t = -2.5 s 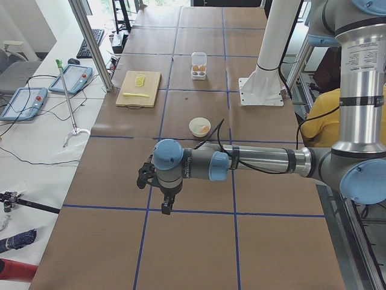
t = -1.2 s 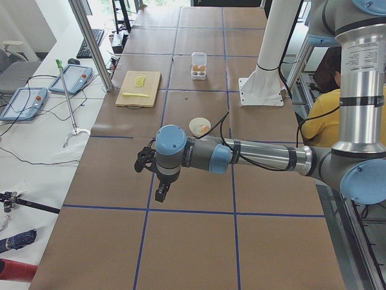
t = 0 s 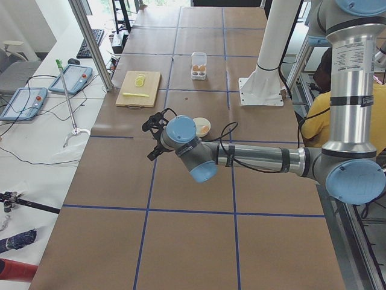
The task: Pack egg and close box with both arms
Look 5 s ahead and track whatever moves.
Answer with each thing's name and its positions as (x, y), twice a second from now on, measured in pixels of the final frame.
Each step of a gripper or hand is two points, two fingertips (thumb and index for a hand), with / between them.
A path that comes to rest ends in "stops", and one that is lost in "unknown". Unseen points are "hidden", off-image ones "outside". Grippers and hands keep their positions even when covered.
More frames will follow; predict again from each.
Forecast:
robot's left gripper: (158, 149)/(171, 134) (178, 130)/(182, 115) (189, 127)/(190, 114) (192, 121)/(191, 111) (197, 126)/(196, 117) (202, 129)/(201, 121) (203, 130)/(203, 122) (204, 132)/(203, 123) stops

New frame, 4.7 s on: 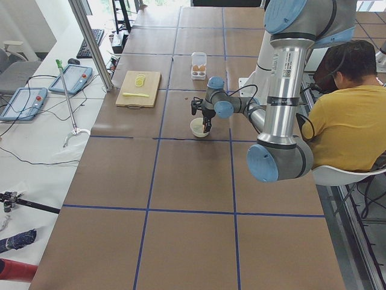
brown egg: (205, 129) (199, 121) (194, 114) hidden hidden hidden hidden hidden hidden hidden hidden
robot's left gripper: (205, 133)/(204, 125) (204, 132)/(204, 124) (194, 124)/(195, 116) (188, 99)/(190, 90) (196, 81)/(199, 71) (202, 70)/(204, 60) (201, 68)/(202, 58) (201, 70)/(202, 61) (201, 71)/(202, 62) stops

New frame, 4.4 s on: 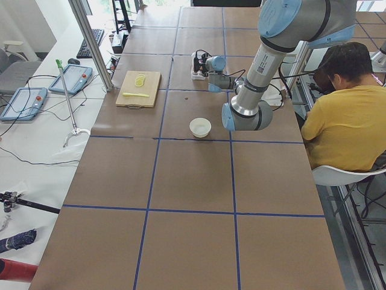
robot's left gripper: (201, 71)/(201, 62) (200, 71)/(199, 62) (201, 71)/(199, 62) (201, 72)/(200, 62) (201, 71)/(200, 60) (200, 70)/(200, 57) (193, 78)/(196, 65) (175, 96)/(181, 84) (144, 135)/(158, 126) (145, 200)/(156, 183) (165, 226)/(171, 203)
robot's right gripper: (194, 4)/outside (194, 4)/outside (194, 4)/outside (194, 4)/outside (194, 4)/outside (194, 4)/outside (194, 4)/outside (194, 4)/outside (194, 4)/(192, 0) (194, 5)/(192, 1) (195, 13)/(193, 9)

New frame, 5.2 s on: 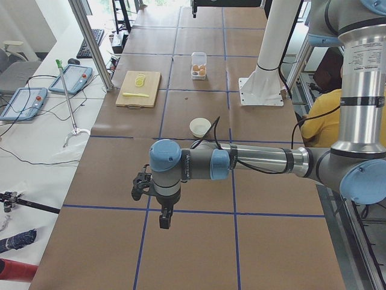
human hand: outside outside outside outside outside outside (334, 87)/(327, 79) (337, 85)/(332, 77) (343, 83)/(339, 74) stops
robot's left gripper: (167, 225)/(173, 201) (164, 221)/(170, 198) (164, 219)/(170, 196) (164, 219)/(170, 196) (165, 220)/(170, 197) (164, 219)/(170, 196) (163, 217)/(170, 195) (165, 218)/(171, 196) (172, 223)/(177, 200) stops
robot's right gripper: (195, 21)/(194, 17) (198, 42)/(198, 40) (200, 59)/(200, 59) (196, 58)/(196, 58) (189, 45)/(191, 41) (191, 20)/(190, 13) (199, 6)/outside (205, 8)/(205, 2) stops

